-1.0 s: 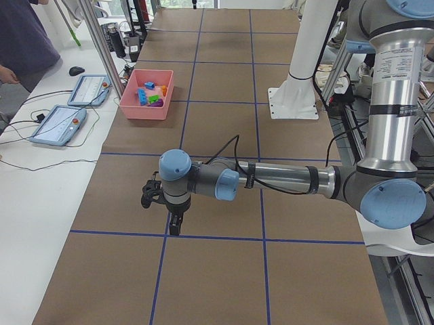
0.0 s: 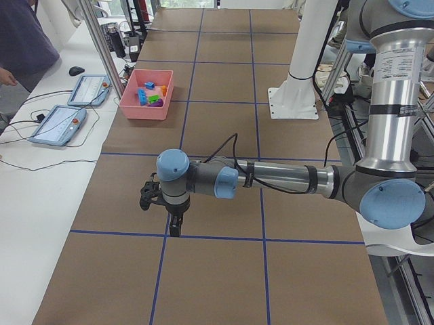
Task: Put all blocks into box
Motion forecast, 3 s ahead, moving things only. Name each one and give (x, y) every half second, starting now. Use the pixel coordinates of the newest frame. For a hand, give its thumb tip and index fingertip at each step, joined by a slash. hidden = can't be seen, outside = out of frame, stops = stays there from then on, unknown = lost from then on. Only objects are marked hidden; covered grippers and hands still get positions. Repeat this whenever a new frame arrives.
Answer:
human hand on the right: outside outside outside (71, 46)/(75, 46) (74, 45)/(78, 45) (78, 44)/(82, 45) (80, 43)/(84, 45)

